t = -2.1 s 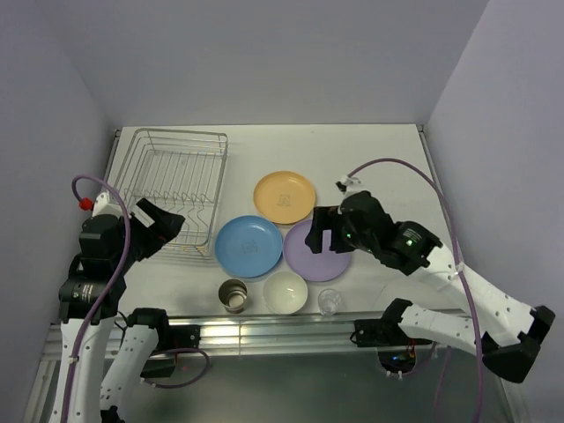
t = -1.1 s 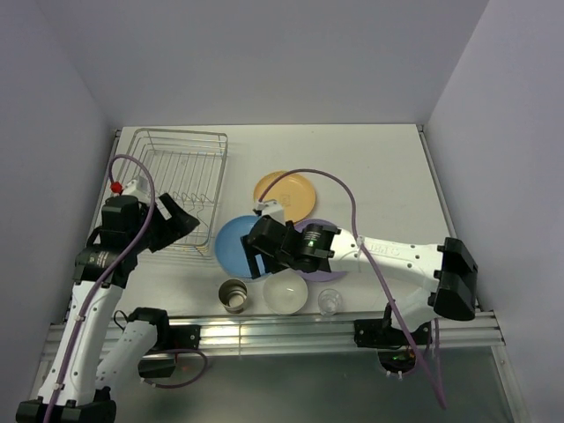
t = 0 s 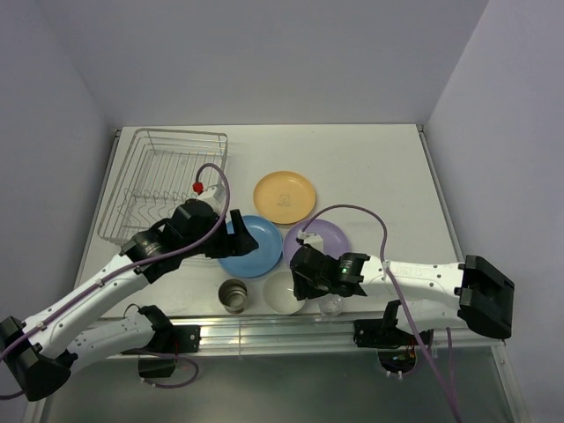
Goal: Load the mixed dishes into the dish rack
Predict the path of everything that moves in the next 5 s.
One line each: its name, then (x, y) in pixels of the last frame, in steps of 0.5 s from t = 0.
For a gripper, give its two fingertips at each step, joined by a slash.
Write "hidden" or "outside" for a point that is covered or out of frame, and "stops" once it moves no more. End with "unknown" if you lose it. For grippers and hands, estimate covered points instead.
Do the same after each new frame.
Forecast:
white bowl: (285, 293) (285, 291) (292, 251) (293, 251) (289, 247) (287, 243) (284, 242) (281, 241) (276, 238) (260, 226) (227, 198)
robot's left gripper: (234, 246)/(257, 244) (236, 246)/(260, 245) (257, 240)/(277, 238) (267, 247)/(284, 239) (265, 249)/(283, 239) (272, 251)/(286, 241) (271, 251)/(283, 242) (266, 248)/(279, 240) (263, 248)/(276, 240) (247, 237)/(264, 230) (206, 207)/(228, 197)
robot's right gripper: (295, 293)/(307, 290) (303, 287)/(303, 287) (307, 249)/(308, 249) (308, 248)/(308, 248) (301, 242)/(301, 242) (299, 238)/(299, 238) (297, 238)/(298, 238) (292, 237)/(294, 237) (283, 237)/(299, 234) (283, 220)/(306, 217) (297, 212)/(321, 209)

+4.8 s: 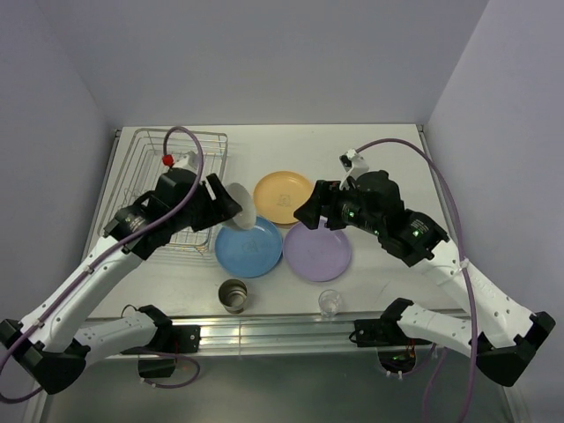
white bowl: (238, 207) (203, 178) (190, 167) (172, 153) (177, 163) (178, 166) (177, 168) (178, 168) (180, 168) (176, 169) (172, 174)
robot's left gripper: (219, 215)/(239, 207) (182, 180)/(204, 170) (174, 132)/(174, 132) (161, 145)/(162, 144) (153, 158)/(171, 149) (174, 156)/(194, 150) (174, 169)/(190, 167) (176, 174)/(192, 173) (179, 175)/(197, 175) (181, 174)/(187, 174) (188, 171)/(188, 171)
robot's right gripper: (295, 212)/(319, 210) (291, 215)/(314, 211) (281, 229)/(302, 226) (279, 220)/(302, 218) (287, 226)/(310, 224) (294, 234)/(317, 231) (297, 239)/(320, 236) (298, 240)/(320, 237) (299, 240)/(322, 237) stops

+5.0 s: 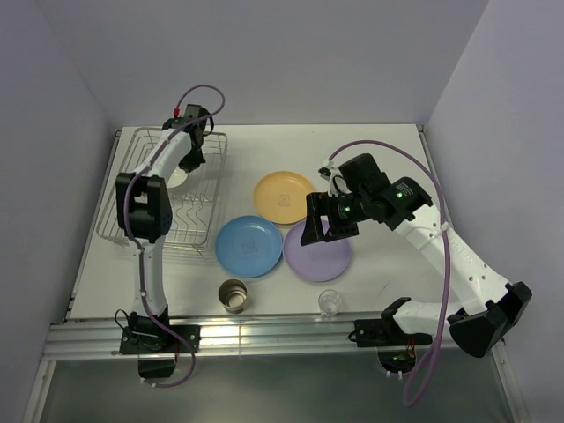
white bowl: (172, 174) (178, 164) (184, 151) (193, 143) (200, 156) (202, 154) (204, 155) (204, 155) (205, 158) (200, 146) (200, 120)
robot's left gripper: (188, 171)/(188, 171) (184, 144)/(184, 144) (187, 143)/(187, 143) (185, 134)/(185, 134) (192, 143)/(192, 143) (195, 142)/(195, 142) (196, 142)/(196, 142) (196, 143)/(196, 143) (198, 149)/(198, 149) (191, 134)/(191, 134) (181, 98)/(181, 98)
robot's right gripper: (302, 242)/(325, 239) (302, 240)/(325, 237) (281, 211)/(303, 210) (270, 201)/(291, 202) (263, 201)/(284, 203) (219, 155)/(239, 156) (199, 145)/(215, 146) (199, 160)/(207, 161) (197, 156)/(212, 158) (203, 141)/(215, 153) (232, 116)/(226, 140)

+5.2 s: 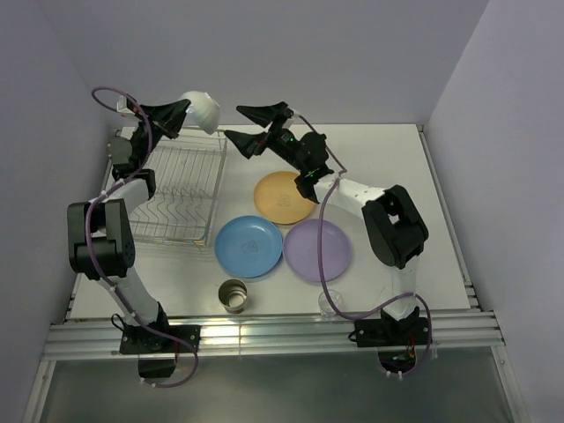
white bowl: (200, 111) (190, 87) (200, 79) (208, 90) (215, 99) (216, 95) (212, 82) (214, 78) (216, 82) (213, 100) (214, 150)
robot's left gripper: (188, 100)/(188, 100) (177, 78)/(177, 78) (187, 71)/(187, 71) (198, 83)/(198, 83) (203, 92)/(203, 92) (205, 90)/(205, 90) (189, 75)/(189, 75) (200, 68)/(200, 68) (203, 72)/(203, 72) (200, 87)/(200, 87) (212, 133)/(212, 133)
robot's right gripper: (236, 108)/(225, 131) (228, 113)/(215, 137) (219, 89)/(202, 111) (230, 95)/(214, 118) (236, 93)/(221, 117) (242, 86)/(225, 110) (237, 65)/(220, 90) (232, 72)/(218, 98) (234, 79)/(220, 105) (233, 115)/(229, 145) (259, 169)/(286, 172)

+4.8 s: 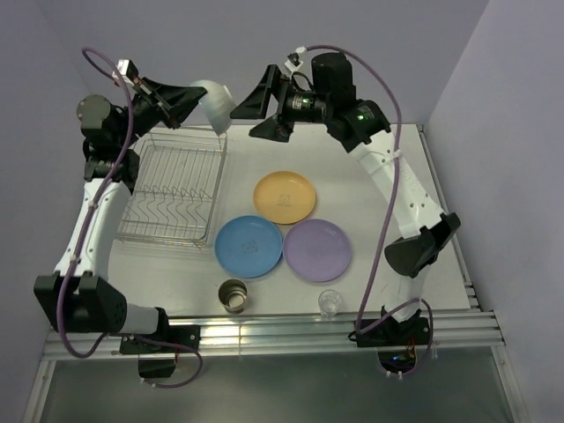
white bowl: (213, 106) (215, 203) (223, 215) (231, 212) (238, 209) (238, 209) (238, 209) (238, 211) (239, 211) (241, 206) (217, 171)
robot's left gripper: (205, 90)/(204, 90) (222, 181)/(222, 181) (233, 192)/(233, 192) (240, 186)/(240, 186) (241, 183)/(241, 183) (241, 183)/(241, 183) (241, 184)/(241, 184) (240, 185)/(240, 185) (239, 197)/(244, 179) (214, 208)/(226, 182) (164, 218)/(179, 192)
robot's right gripper: (230, 116)/(248, 133) (254, 212)/(283, 200) (246, 225)/(270, 213) (233, 214)/(256, 204) (236, 209)/(261, 201) (233, 208)/(258, 201) (230, 212)/(252, 206) (230, 213)/(252, 207) (230, 216)/(253, 210) (234, 217)/(257, 210) (212, 186)/(235, 174)

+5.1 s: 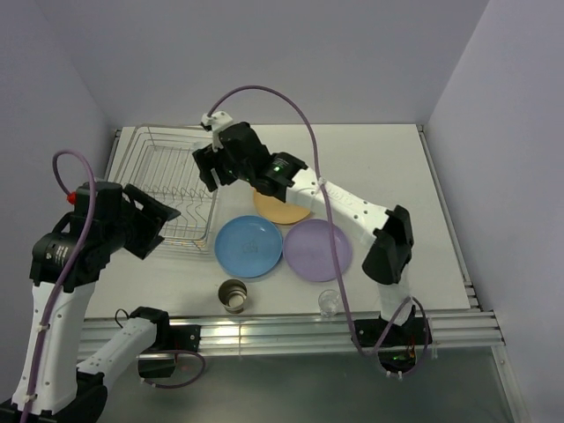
white bowl: (207, 158) (197, 163) (193, 165) stops
robot's left gripper: (162, 236)/(177, 212) (158, 264)/(173, 242) (162, 273)/(177, 253) (163, 274)/(178, 255) (164, 273)/(178, 253) (164, 273)/(179, 253) (165, 273)/(179, 253) (166, 263)/(182, 243) (183, 282)/(198, 268) (211, 299)/(232, 290) (217, 303)/(232, 295)
robot's right gripper: (202, 177)/(224, 162) (192, 178)/(208, 159) (192, 181)/(204, 161) (193, 176)/(204, 157) (193, 177)/(203, 158) (193, 180)/(204, 159) (192, 182)/(205, 160) (184, 169)/(206, 149) (282, 174)/(310, 172) (312, 215)/(339, 211) (315, 218)/(342, 215)

